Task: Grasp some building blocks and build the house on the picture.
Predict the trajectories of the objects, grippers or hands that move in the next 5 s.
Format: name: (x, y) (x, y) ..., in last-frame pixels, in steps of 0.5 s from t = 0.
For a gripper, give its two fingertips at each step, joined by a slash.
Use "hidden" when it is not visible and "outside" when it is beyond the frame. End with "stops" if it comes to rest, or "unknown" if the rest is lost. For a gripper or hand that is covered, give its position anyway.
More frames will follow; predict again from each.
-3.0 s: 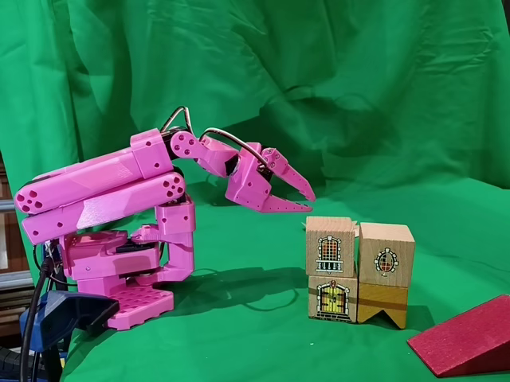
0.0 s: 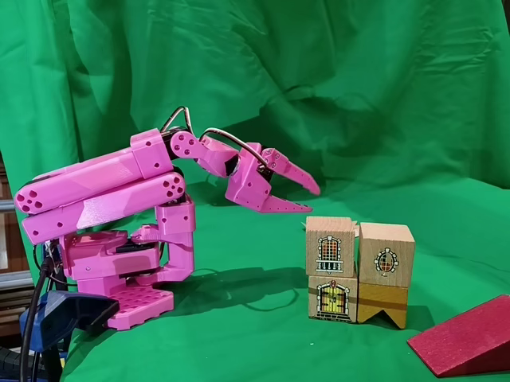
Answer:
pink gripper: (311, 209)/(319, 193) (318, 177)/(327, 153) (325, 144)/(335, 112) (360, 100)/(369, 65) (416, 110)/(428, 76) (465, 151)/(477, 123) (499, 207)/(504, 179) (508, 240)/(508, 203) (508, 246)/(508, 204) (508, 244)/(501, 201) (499, 250)/(483, 211)

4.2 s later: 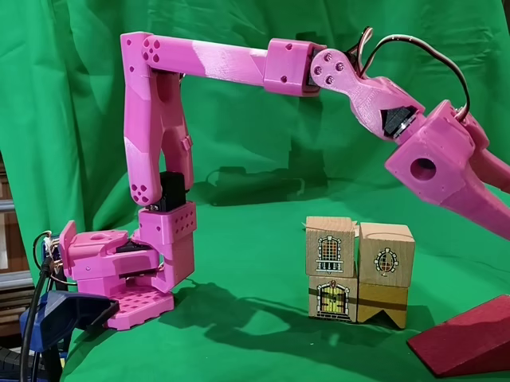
pink gripper: (508, 246)/(508, 204) (505, 244)/(494, 203) (493, 264)/(477, 224) (486, 296)/(470, 253) (487, 309)/(471, 264) (502, 322)/(487, 276) (508, 329)/(498, 283) (508, 341)/(494, 293) (508, 347)/(496, 299) (508, 348)/(504, 300) (508, 349)/(508, 302)

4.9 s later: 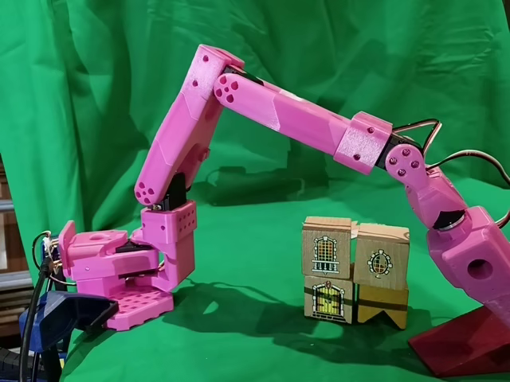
red wedge roof block: (481, 337) (481, 337) (481, 337) (481, 337) (481, 337) (484, 345) (484, 345) (488, 346) stops
pink gripper: (508, 349)/(508, 301) (508, 346)/(508, 306) (508, 345)/(508, 309) (508, 344)/(508, 312) (508, 344)/(508, 315) (508, 344)/(508, 326) (508, 344)/(508, 326) (508, 360)/(508, 337) stops

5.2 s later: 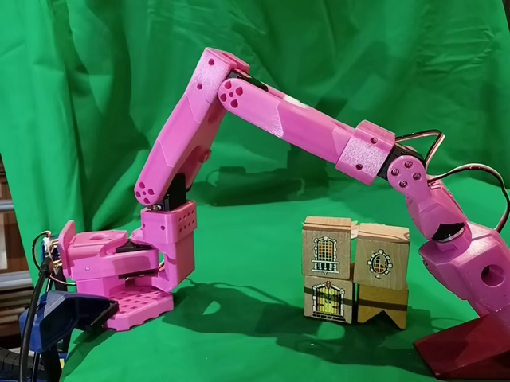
red wedge roof block: (488, 346) (488, 346) (488, 346) (489, 345) (496, 329) (507, 298) (508, 250) (508, 198) (508, 158) (462, 157) (401, 169)
pink gripper: (508, 360)/(508, 338) (508, 360)/(508, 339) (508, 360)/(508, 339) (508, 358)/(508, 337) (508, 333)/(508, 315) (508, 289)/(508, 273) (508, 224)/(508, 212) (508, 160)/(508, 154) (508, 120)/(508, 118) (484, 155)/(474, 144) (424, 171)/(418, 159)

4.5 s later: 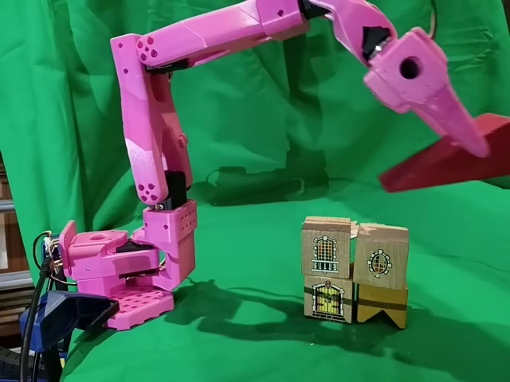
red wedge roof block: (462, 157) (401, 169) (364, 191) (356, 199) (361, 201) (369, 204) (376, 205) (375, 206) (372, 210) stops
pink gripper: (484, 155)/(474, 144) (424, 171)/(418, 159) (384, 196)/(381, 182) (376, 206)/(373, 192) (382, 207)/(379, 193) (391, 211)/(388, 197) (398, 213)/(394, 199) (398, 214)/(394, 200) (394, 218)/(390, 204) (389, 222)/(384, 204) (386, 225)/(377, 199)

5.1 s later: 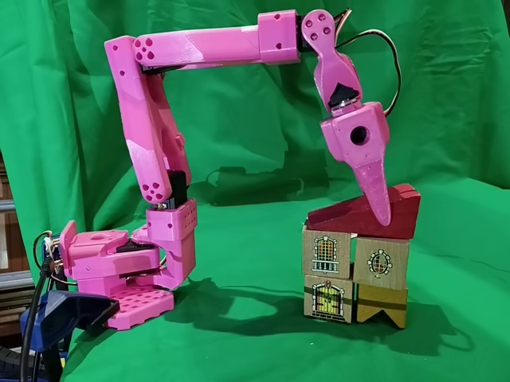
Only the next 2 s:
pink gripper: (386, 225)/(376, 197) (373, 188)/(364, 166) (349, 166)/(340, 145) (314, 163)/(312, 130) (296, 174)/(316, 129)

